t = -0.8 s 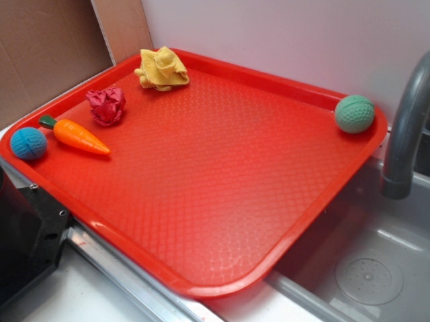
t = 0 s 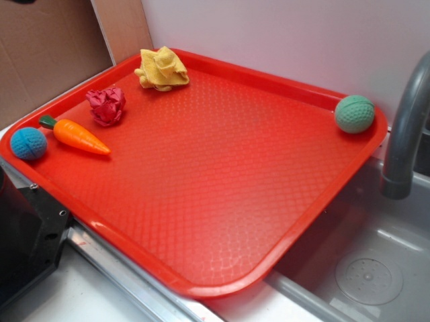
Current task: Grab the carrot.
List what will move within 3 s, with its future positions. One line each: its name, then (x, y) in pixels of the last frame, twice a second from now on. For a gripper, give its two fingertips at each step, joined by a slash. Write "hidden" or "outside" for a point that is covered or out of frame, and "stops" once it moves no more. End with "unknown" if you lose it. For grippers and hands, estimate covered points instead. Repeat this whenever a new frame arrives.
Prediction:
orange toy carrot: (75, 135) (75, 135) (75, 135) (75, 135) (78, 134) (80, 134) (78, 119)
robot's right gripper: outside outside/(53, 5) (35, 72)/(92, 53) (59, 120)/(108, 99) (60, 145)/(105, 127) (69, 147)/(98, 135) (67, 130)/(101, 123)

